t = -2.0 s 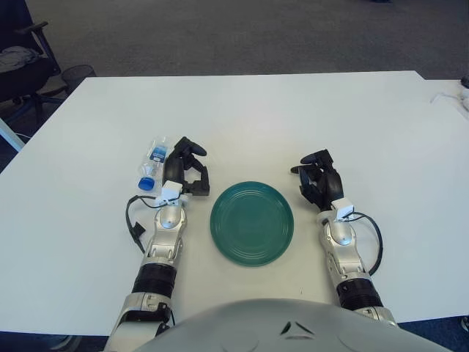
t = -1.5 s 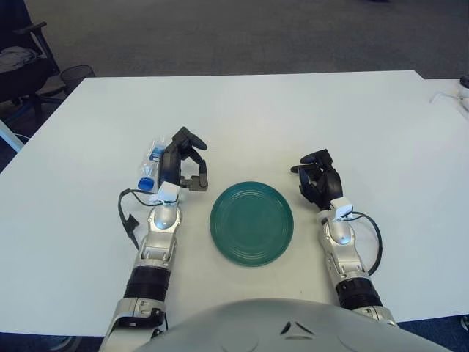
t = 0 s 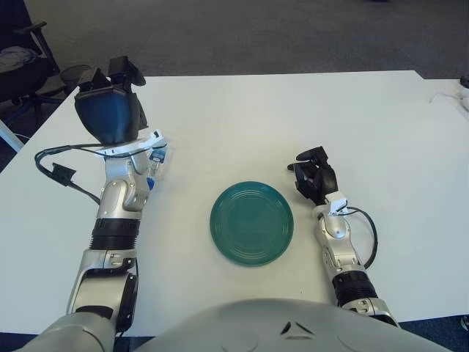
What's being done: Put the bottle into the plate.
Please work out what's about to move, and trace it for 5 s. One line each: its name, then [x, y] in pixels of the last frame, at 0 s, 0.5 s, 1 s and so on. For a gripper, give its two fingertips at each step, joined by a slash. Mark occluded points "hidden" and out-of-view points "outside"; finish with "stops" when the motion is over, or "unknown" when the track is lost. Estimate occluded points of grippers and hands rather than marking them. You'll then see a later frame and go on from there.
left gripper: [138, 105]/[144, 83] [154, 115]/[145, 92] [170, 125]/[145, 100] [168, 131]/[144, 98] [166, 137]/[144, 95] [152, 127]/[125, 98] [157, 133]/[130, 104] [160, 137]/[135, 110] [163, 142]/[141, 117] [166, 146]/[147, 123] [170, 151]/[151, 127]

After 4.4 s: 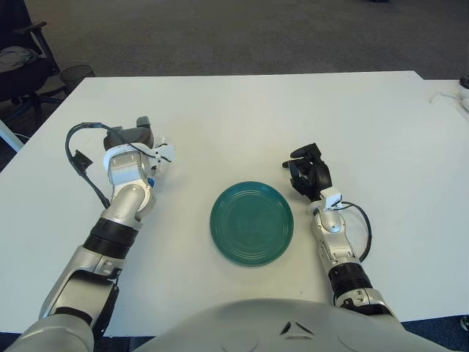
clear plastic bottle with blue cap: [155, 162] [155, 163] [155, 164] [155, 165] [144, 163] [133, 161] [132, 162] [132, 160] [133, 158] [138, 157] [148, 154]
left gripper: [166, 145]/[146, 122] [169, 150]/[150, 126] [173, 155]/[155, 131] [177, 160]/[160, 136] [163, 161]/[146, 137] [149, 163]/[133, 139] [147, 164]/[130, 142] [149, 164]/[132, 140] [152, 164]/[133, 139] [157, 160]/[142, 137] [169, 158]/[158, 136]

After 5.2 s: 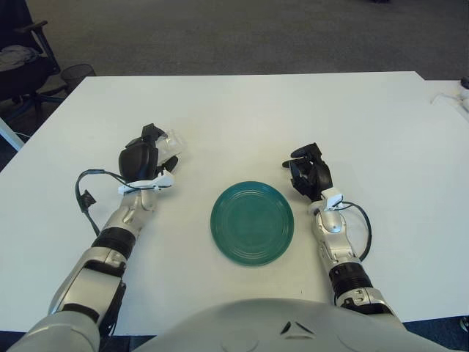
clear plastic bottle with blue cap: [154, 153] [159, 131] [184, 132] [208, 132] [224, 147] [235, 172] [245, 197] [248, 199] [249, 196] stops
left gripper: [176, 158]/[166, 136] [178, 139]/[165, 110] [199, 145]/[195, 110] [221, 151]/[225, 111] [232, 169]/[245, 129] [236, 194]/[257, 159] [240, 219]/[269, 189] [240, 220]/[272, 193] [240, 216]/[272, 191] [240, 211]/[272, 188] [239, 210]/[270, 189]

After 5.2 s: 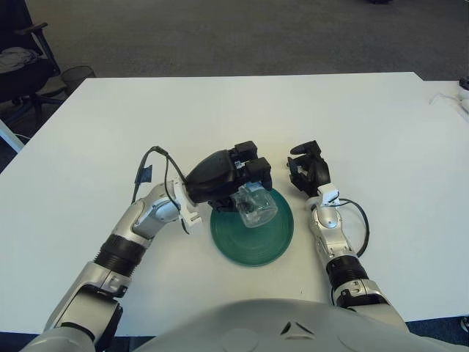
clear plastic bottle with blue cap: [248, 194] [247, 198] [241, 200] [244, 238] [251, 252] [246, 247] [244, 242] [241, 238] stops
left gripper: [238, 210]/[269, 189] [234, 213]/[267, 194] [223, 216]/[262, 190] [220, 217]/[281, 182] [220, 214]/[284, 176] [221, 211]/[283, 172] [225, 192]/[271, 137] [224, 134]/[222, 83] [179, 102]/[172, 86] [176, 122]/[173, 115] [183, 146]/[183, 141]
right gripper: [289, 158]/[290, 152] [289, 158]/[291, 153] [287, 159]/[289, 153] [286, 155]/[289, 150] [285, 155]/[287, 149] [286, 155]/[288, 150] [287, 156]/[289, 151] [285, 163]/[286, 156] stops

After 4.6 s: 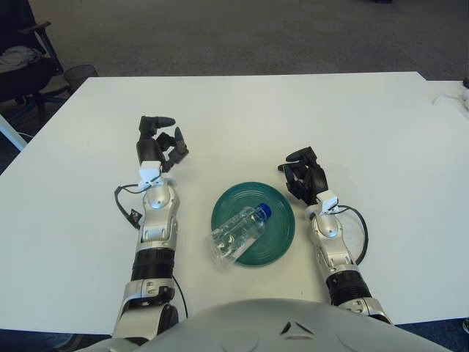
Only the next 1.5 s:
left gripper: [177, 128]/[175, 122] [184, 151]/[185, 145] [192, 160]/[194, 154] [197, 165]/[199, 159]

